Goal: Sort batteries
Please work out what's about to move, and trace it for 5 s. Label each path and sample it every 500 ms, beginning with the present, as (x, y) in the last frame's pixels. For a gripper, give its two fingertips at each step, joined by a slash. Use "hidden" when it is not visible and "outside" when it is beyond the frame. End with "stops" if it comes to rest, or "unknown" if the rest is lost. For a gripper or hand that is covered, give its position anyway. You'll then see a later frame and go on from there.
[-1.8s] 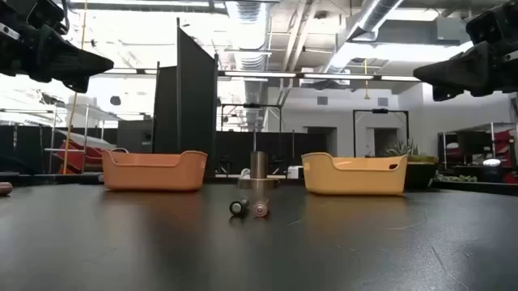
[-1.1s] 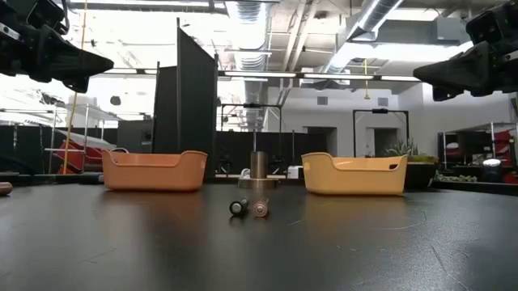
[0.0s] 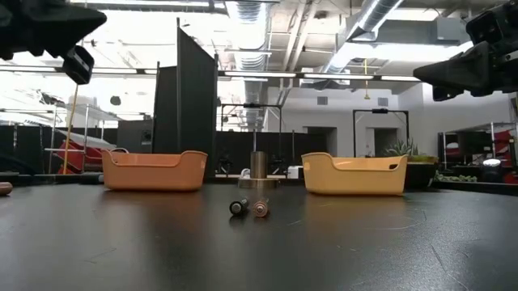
black and copper battery: (2, 189) (2, 189) (2, 189) (2, 189) (2, 189) (2, 189) (2, 189) (21, 190) (66, 191) (111, 192) (151, 193)
black and silver battery: hidden hidden hidden hidden hidden hidden hidden hidden (38, 190) (54, 190) (48, 191)
left gripper: (107, 19)/(105, 16) (99, 79)/(101, 75) (31, 114)/(51, 156) (3, 153)/(8, 174) (0, 169)/(0, 177) (0, 179)/(0, 181) (0, 189)/(0, 185) (0, 192)/(4, 186) (18, 188)/(37, 186) (40, 186)/(69, 189) (33, 189)/(59, 188)
right gripper: (413, 72)/(414, 75) (413, 72)/(414, 75) (408, 63)/(409, 66) (404, 52)/(405, 55) (402, 51)/(404, 54) (401, 51)/(402, 54) (399, 52)/(401, 55) stops

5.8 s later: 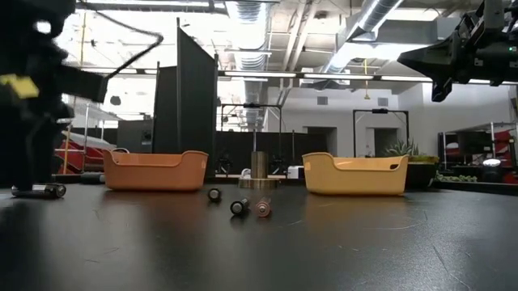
black and copper battery: (215, 194) (250, 194) (286, 194) (320, 194) (351, 195) (378, 196) (402, 196) (422, 196) (436, 196) (443, 196) (445, 195)
black and silver battery: (39, 192) (39, 191) (38, 190) (76, 156) (135, 125) (151, 133) hidden hidden hidden hidden hidden
left gripper: (23, 192)/(44, 187) (24, 194)/(41, 189) (25, 196)/(38, 191) (65, 164)/(74, 160) (128, 132)/(133, 129) (147, 139)/(152, 135) (154, 132)/(161, 128) (164, 126)/(170, 120) (158, 133)/(166, 127) (156, 130)/(162, 124) (155, 128)/(159, 123)
right gripper: (397, 57)/(398, 61) (397, 57)/(398, 61) (397, 57)/(398, 61) (397, 57)/(398, 61) (397, 57)/(398, 61) (397, 58)/(398, 61) (396, 62)/(398, 66) (404, 69)/(402, 76) (425, 93)/(421, 102) (448, 151)/(451, 151) (455, 193)/(465, 187)

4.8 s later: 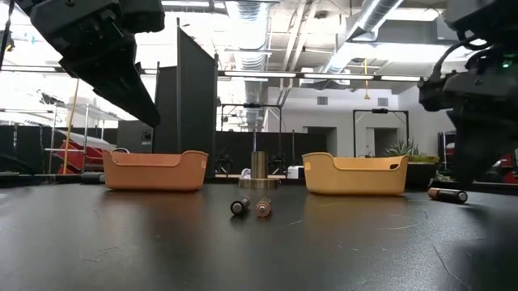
black and copper battery: (448, 196) (442, 195) (443, 194) (417, 145) (365, 100) hidden hidden hidden hidden hidden hidden
left gripper: (155, 128)/(159, 123) (155, 128)/(159, 123) (156, 125)/(162, 121) (156, 125)/(162, 121) (157, 125)/(162, 121) (159, 122)/(165, 118) (162, 113)/(168, 107) (165, 103)/(171, 97) (168, 93)/(173, 88) (205, 116)/(213, 110) (225, 156)/(235, 145)
right gripper: (461, 186)/(469, 179) (444, 204)/(459, 198) (450, 203)/(458, 199) (422, 152)/(430, 149) (368, 109)/(376, 111) (375, 120)/(384, 127) (434, 120)/(440, 126) (494, 121)/(496, 126) (516, 133)/(516, 136) (500, 153)/(504, 155) (484, 163)/(491, 164)

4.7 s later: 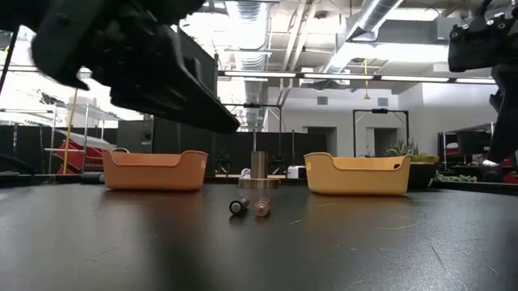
black and copper battery: (262, 208) (262, 208) (262, 208) (262, 208) (262, 208) (262, 208) (262, 208) (262, 208) (269, 208) (287, 208) (305, 209)
left gripper: (228, 134)/(240, 126) (223, 171)/(232, 158) (229, 193)/(251, 176) (219, 201)/(243, 188) (211, 197)/(230, 189) (183, 169)/(194, 164) (131, 147)/(138, 141) (94, 144)/(102, 138) (90, 143)/(97, 137) stops
right gripper: (488, 160)/(495, 162) (482, 166)/(489, 166) (474, 162)/(481, 163) (461, 153)/(468, 157) (410, 124)/(416, 140) (325, 124)/(340, 145) (249, 155)/(281, 173) (241, 185)/(285, 194) (258, 191)/(300, 197) (258, 193)/(301, 200) (258, 195)/(301, 202)

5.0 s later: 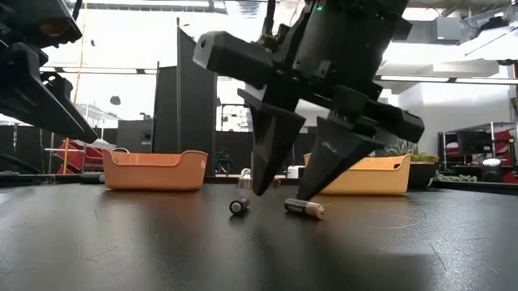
black and copper battery: (305, 209) (327, 208) (345, 207) (337, 195) (296, 137) (255, 78) (251, 72) (247, 66) (260, 73) (340, 130) hidden
right gripper: (258, 195)/(301, 202) (294, 204)/(330, 202) (329, 216)/(353, 210) (333, 203)/(341, 198) (293, 143)/(301, 139) (253, 83)/(260, 79) (249, 77)/(256, 74) (246, 72)/(252, 68) (259, 78)/(266, 75) (340, 133)/(347, 131) (321, 127)/(336, 133)

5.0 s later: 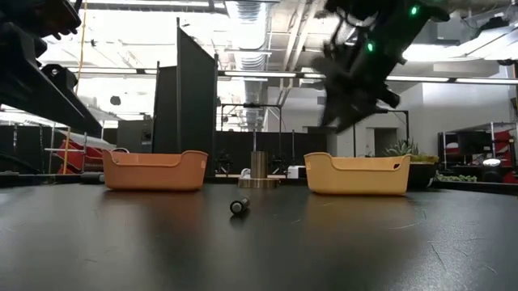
black and copper battery: (240, 206) (240, 206) (240, 206) (243, 206) (249, 205) (259, 205) (278, 179) (300, 146) (321, 114) (342, 129) (363, 157)
left gripper: (95, 136)/(102, 129) (95, 137)/(101, 131) (95, 137)/(101, 131) (95, 137)/(101, 131) (95, 137)/(101, 131) (95, 137)/(101, 131) (95, 137)/(101, 131) (95, 137)/(101, 131) (95, 137)/(101, 131) (93, 141)/(100, 135) (91, 146)/(100, 140)
right gripper: (321, 127)/(336, 133) (266, 102)/(287, 118) (230, 143)/(265, 157) (225, 188)/(268, 193) (232, 211)/(275, 209) (253, 214)/(268, 209) (275, 187)/(284, 183) (298, 153)/(305, 149) (321, 118)/(327, 116) (341, 133)/(347, 131) (361, 161)/(367, 158)

